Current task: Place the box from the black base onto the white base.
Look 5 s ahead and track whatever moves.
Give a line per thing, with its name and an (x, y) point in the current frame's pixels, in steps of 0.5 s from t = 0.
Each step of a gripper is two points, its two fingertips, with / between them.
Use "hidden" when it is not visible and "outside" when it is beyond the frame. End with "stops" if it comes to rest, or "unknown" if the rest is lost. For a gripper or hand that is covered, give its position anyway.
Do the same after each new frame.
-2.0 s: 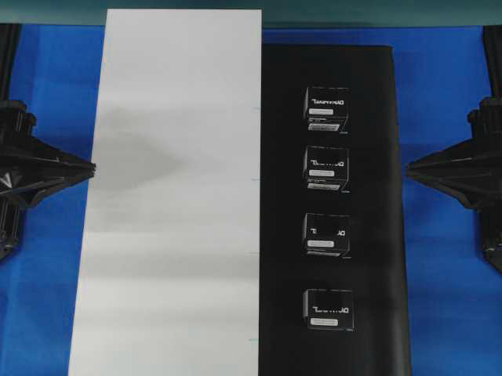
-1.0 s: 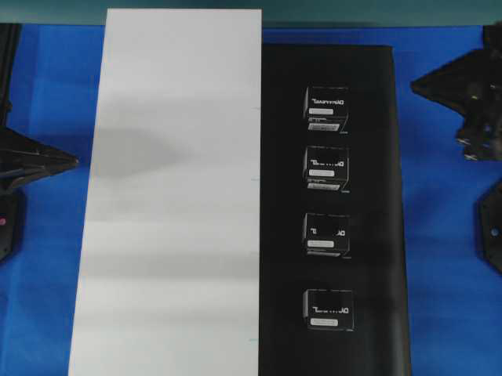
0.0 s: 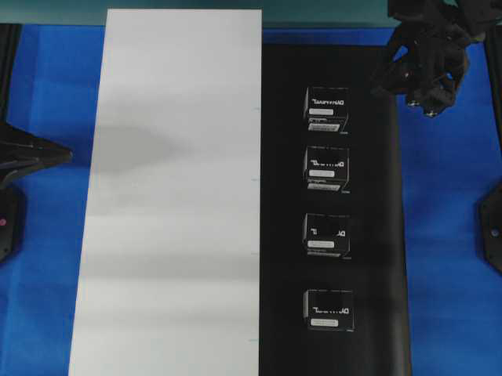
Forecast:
black Dynamixel box: (326, 109) (326, 109) (326, 109) (326, 109) (326, 109) (326, 109) (326, 108) (322, 101) (302, 87) (265, 79) (241, 77)
robot's right gripper: (372, 96)/(372, 79) (360, 114)/(359, 64) (355, 121)/(356, 73) (346, 124)/(349, 76) (326, 132)/(329, 85) (323, 140)/(328, 92) (323, 131)/(328, 100) (321, 116)/(327, 84) (309, 112)/(311, 80) (261, 95)/(265, 63) (240, 97)/(243, 65)

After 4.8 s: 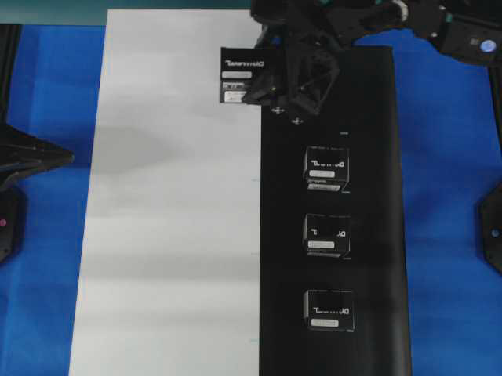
robot's right gripper: (243, 98)/(247, 66) (239, 100)/(243, 68) (238, 103)/(241, 72) (232, 114)/(239, 62) (238, 102)/(246, 48) (280, 114)/(285, 58) (322, 125)/(327, 66) (351, 142)/(356, 81) (392, 152)/(396, 87) (405, 172)/(406, 107) (406, 173)/(407, 109)

